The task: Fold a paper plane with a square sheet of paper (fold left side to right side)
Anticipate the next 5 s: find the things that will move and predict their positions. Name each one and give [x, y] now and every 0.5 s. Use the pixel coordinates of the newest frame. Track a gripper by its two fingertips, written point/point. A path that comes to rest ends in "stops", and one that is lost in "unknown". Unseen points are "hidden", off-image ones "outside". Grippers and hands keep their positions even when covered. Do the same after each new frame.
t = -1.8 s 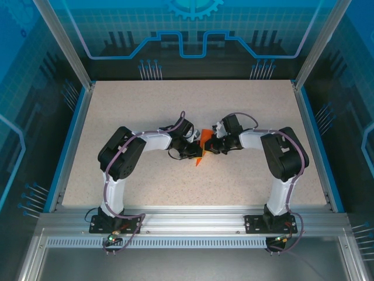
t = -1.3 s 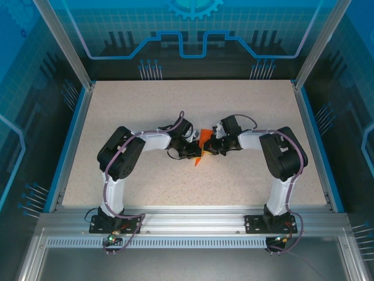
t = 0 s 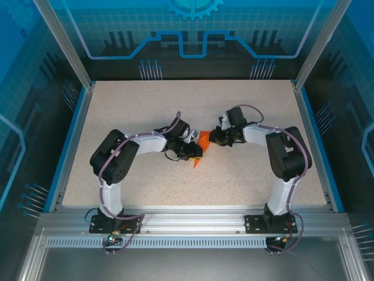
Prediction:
orange paper plane: [202, 146] [202, 146] [202, 146] [200, 151] [199, 156] [197, 159] [196, 158] [196, 158] [196, 158] [199, 158] [205, 157]
robot's left gripper: [198, 158]/[202, 157] [183, 138]/[194, 136] [174, 142]/[186, 139] [172, 142]/[184, 140] [161, 134]/[176, 130] [161, 136]/[175, 132] [160, 136]/[176, 132] [157, 137]/[174, 132] [141, 142]/[159, 135] stops
robot's right gripper: [209, 140]/[211, 141] [205, 142]/[218, 145] [200, 149]/[210, 150] [206, 146]/[206, 146] [199, 156]/[199, 156] [206, 162]/[206, 162] [207, 159]/[214, 159] [194, 162]/[203, 160] [192, 169]/[201, 163] [199, 167]/[204, 164] [207, 162]/[207, 162]

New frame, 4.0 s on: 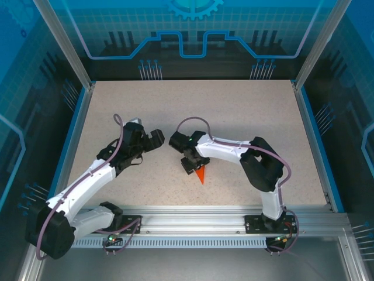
orange paper plane: [196, 158] [199, 158] [205, 157] [212, 154] [212, 154] [211, 153] [212, 135] stops
robot's left gripper: [141, 143]/[159, 135] [139, 143]/[158, 136] [140, 143]/[158, 136] [141, 144]/[159, 137] [142, 145]/[160, 137] [143, 145]/[161, 138] [145, 142]/[164, 135] [149, 142]/[167, 136] [150, 140]/[168, 135] [151, 138]/[169, 132] [148, 135]/[166, 128]
robot's right gripper: [192, 169]/[201, 163] [199, 167]/[204, 164] [207, 162]/[207, 162] [212, 160]/[214, 160] [211, 161]/[215, 160] [211, 161]/[214, 161] [214, 144]/[215, 144] [212, 141]/[214, 141] [211, 141]/[214, 142] [209, 142]/[214, 142] [210, 137]/[221, 137]

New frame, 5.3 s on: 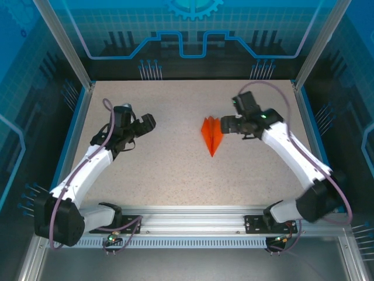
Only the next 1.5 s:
robot's left gripper: [132, 129]/[150, 121] [111, 137]/[133, 132] [122, 136]/[142, 137] [123, 131]/[142, 132]
robot's right gripper: [226, 126]/[246, 125] [259, 145]/[280, 149] [249, 133]/[269, 133] [244, 133]/[263, 131]

